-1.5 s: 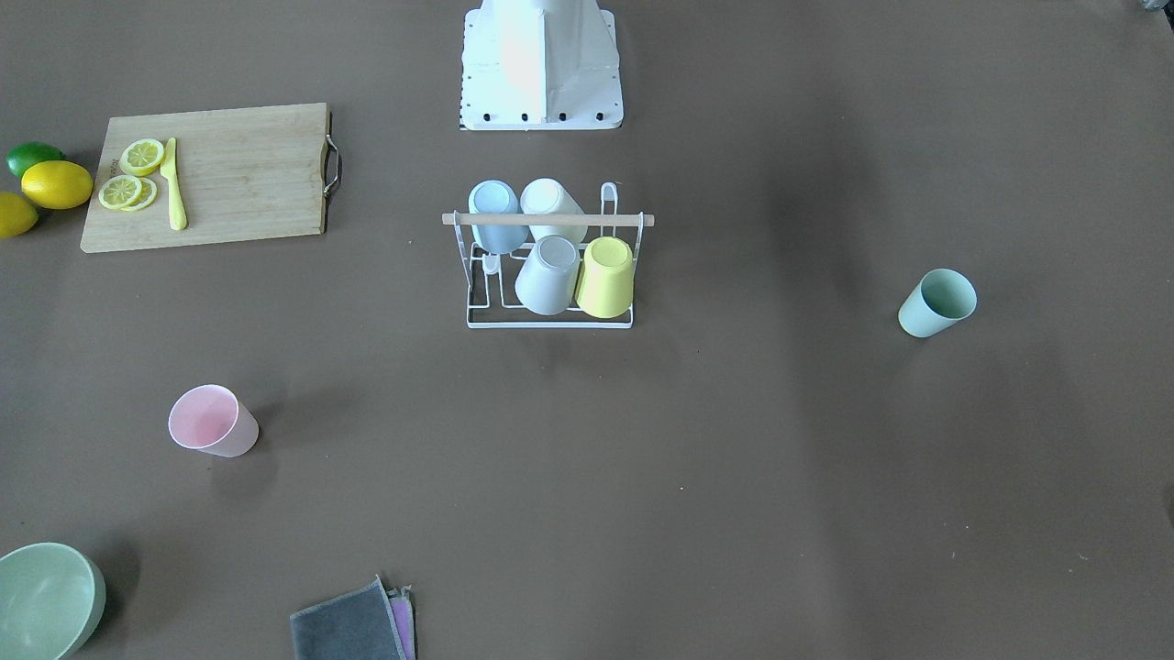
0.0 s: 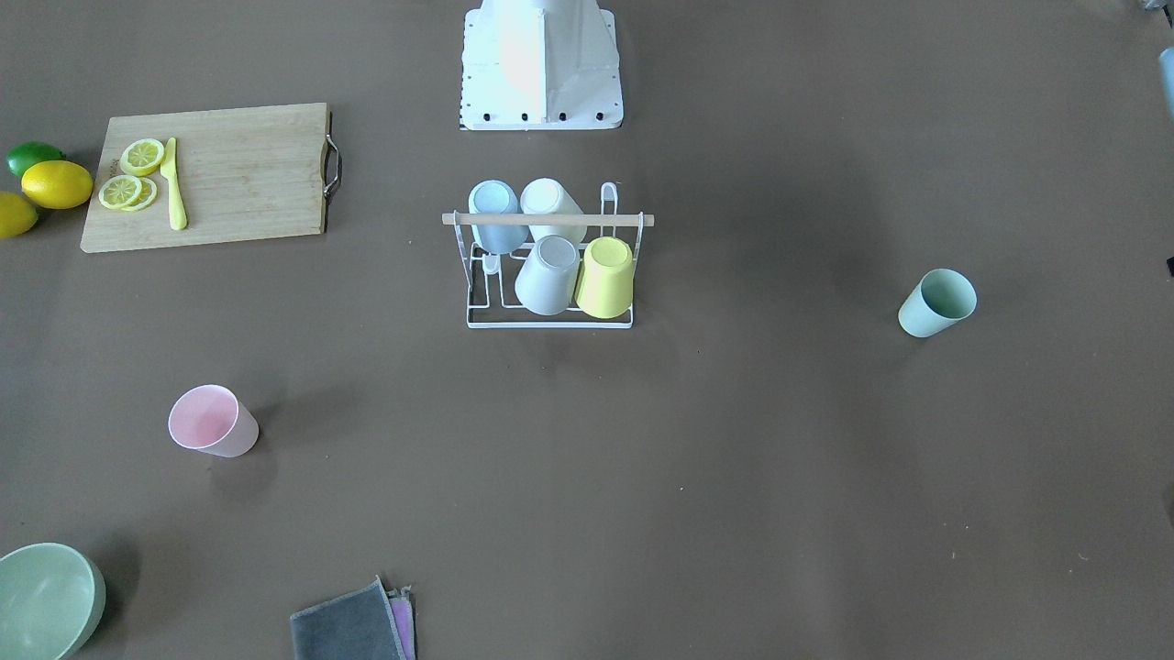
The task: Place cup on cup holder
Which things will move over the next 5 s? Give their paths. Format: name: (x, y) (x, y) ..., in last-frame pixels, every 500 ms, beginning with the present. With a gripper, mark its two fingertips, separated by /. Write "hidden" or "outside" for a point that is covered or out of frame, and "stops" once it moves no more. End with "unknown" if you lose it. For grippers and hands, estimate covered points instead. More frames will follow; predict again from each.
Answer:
robot's left gripper: outside/(1096, 292) (1055, 342)/(974, 326) (1032, 342)/(957, 314) (996, 345)/(927, 314) (967, 340)/(903, 307) (968, 341)/(910, 303) (955, 333)/(901, 296) (959, 333)/(908, 294) (957, 328)/(907, 289) (963, 318)/(916, 280) (966, 315)/(922, 278)
robot's right gripper: outside outside outside outside outside (64, 414)/outside (181, 462)/(89, 483) (198, 480)/(115, 508) (207, 504)/(126, 526) (241, 485)/(162, 503) (256, 442)/(182, 461)

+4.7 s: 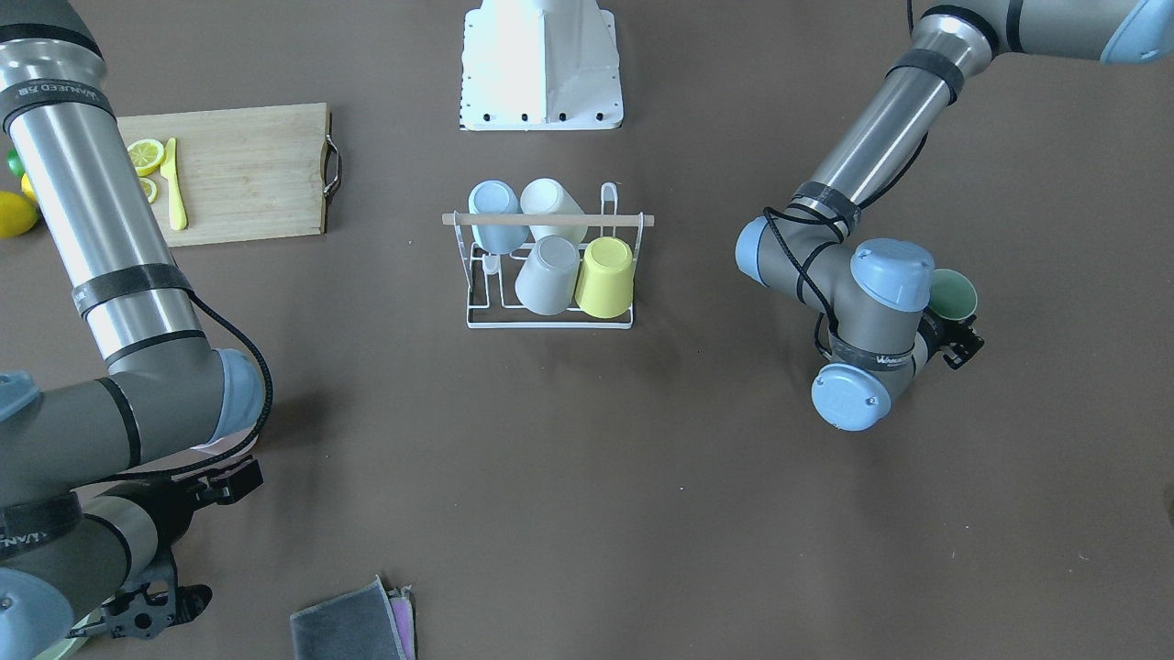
mint green cup: (937, 302) (937, 302) (939, 302) (941, 302) (945, 297) (949, 292) (944, 278) (919, 249) (897, 223) (839, 211) (774, 194)
pink cup: (213, 422) hidden hidden hidden hidden hidden hidden hidden (196, 412) (186, 417) (175, 432)
robot's left gripper: (966, 317)/(919, 278) (965, 314)/(923, 278) (965, 315)/(923, 278) (965, 315)/(926, 279) (971, 315)/(937, 283) (1009, 323)/(966, 293) (960, 295)/(912, 271) (917, 271)/(867, 246) (904, 258)/(855, 225) (834, 246)/(788, 209) (737, 218)/(692, 187)
robot's right gripper: (249, 465)/(172, 482) (247, 431)/(175, 453) (239, 425)/(169, 449) (249, 420)/(181, 443) (244, 415)/(176, 439) (243, 412)/(175, 436) (250, 410)/(182, 434) (251, 409)/(183, 433) (237, 410)/(187, 430) (225, 412)/(173, 436) (208, 442)/(153, 471)

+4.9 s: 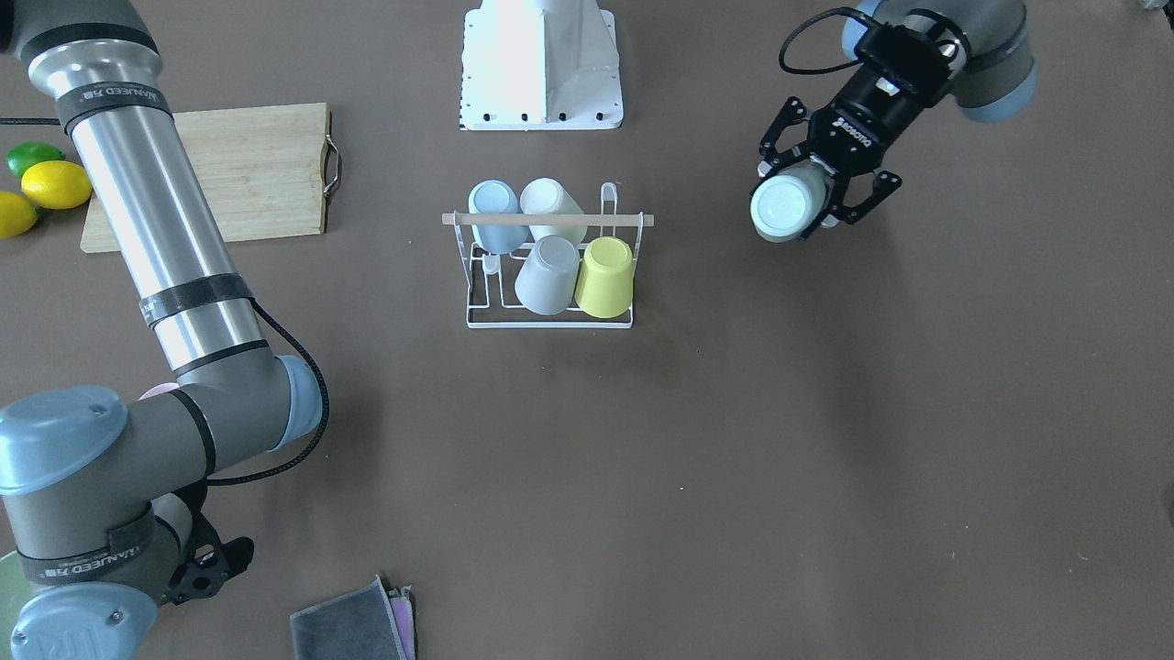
mint green cup: (791, 202) (725, 173) (682, 163) (651, 163) (620, 163) (615, 168) (611, 173) (609, 181) (609, 192) (609, 202) (609, 207)
pink cup: (180, 422) (162, 461) (176, 470) (206, 461) (237, 453) (303, 413) (372, 371) (417, 329) (440, 286) (463, 244) (474, 233)
robot's left gripper: (750, 226)/(706, 194) (711, 194)/(666, 168) (647, 178)/(605, 151) (635, 180)/(593, 155) (632, 195)/(590, 172) (629, 201)/(587, 178) (625, 204)/(583, 180) (632, 205)/(581, 177) (638, 201)/(577, 167) (666, 191)/(601, 156) (726, 265)/(657, 234)
robot's right gripper: (213, 433)/(159, 461) (202, 457)/(143, 490) (213, 455)/(151, 487) (255, 462)/(195, 494) (299, 443)/(240, 479) (358, 409)/(304, 452) (428, 368)/(381, 420) (467, 314)/(429, 370) (498, 252)/(468, 310) (507, 203)/(486, 262) (507, 217)/(487, 274)

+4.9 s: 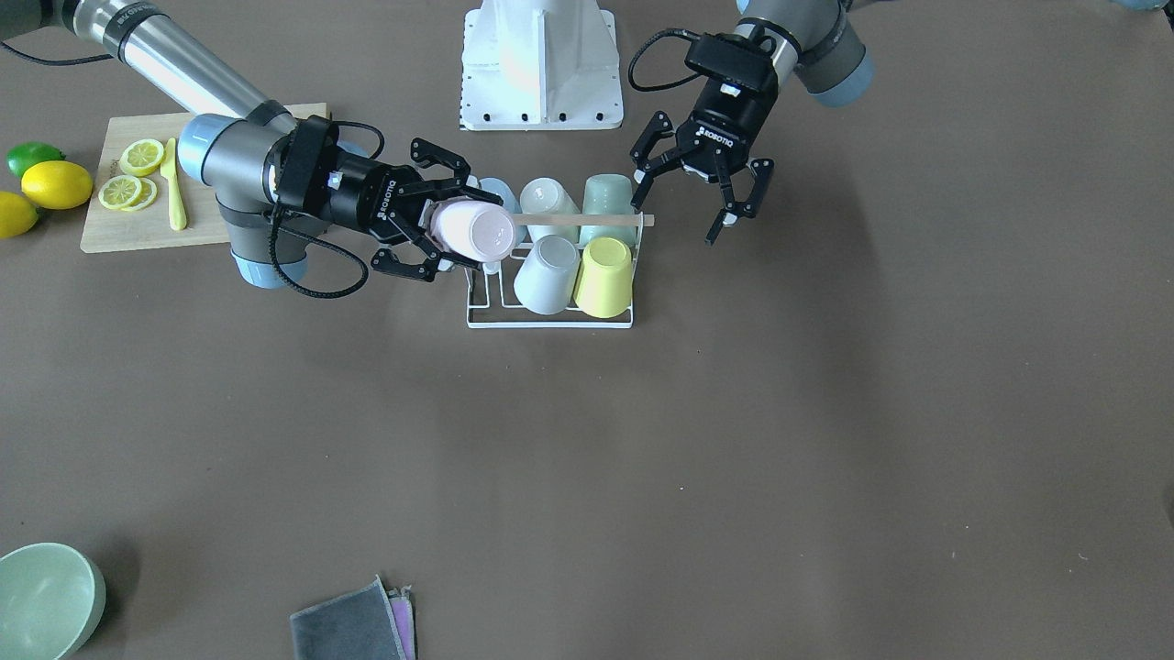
pink cup: (471, 229) (481, 243) (491, 256) (495, 257) (495, 249) (492, 244) (487, 242) (487, 249) (489, 259) stops
robot's left gripper: (706, 246)/(639, 214) (801, 303)/(730, 282) (917, 313)/(845, 305) (1057, 299)/(990, 303) outside/(1125, 261) outside/(1162, 240) outside outside outside outside outside
robot's right gripper: (505, 208)/(485, 265) (528, 244)/(505, 299) (527, 243)/(505, 297) (524, 234)/(504, 288) (523, 226)/(505, 279) (514, 222)/(496, 275) (513, 222)/(495, 275) (515, 226)/(497, 279) (512, 215)/(487, 287) (502, 220)/(475, 295) (467, 274)/(420, 355)

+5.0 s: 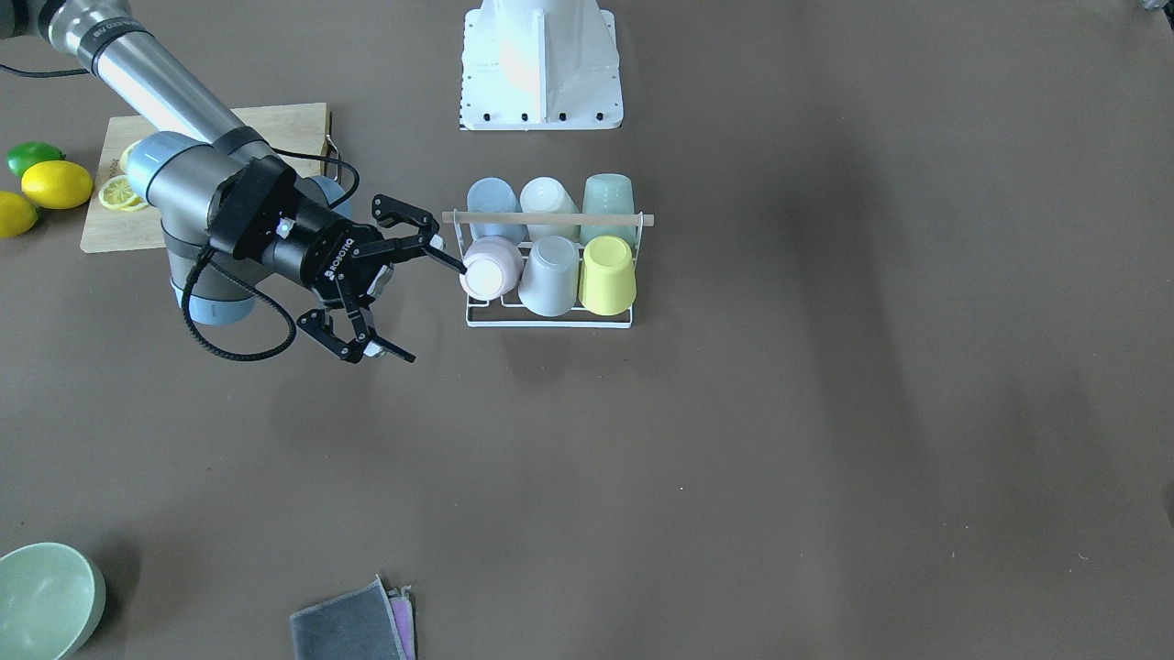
robot's right gripper: (467, 275)/(419, 356) (405, 416)/(325, 477) (297, 426)/(208, 459) (159, 369)/(69, 381) (41, 314)/outside outside outside outside stops

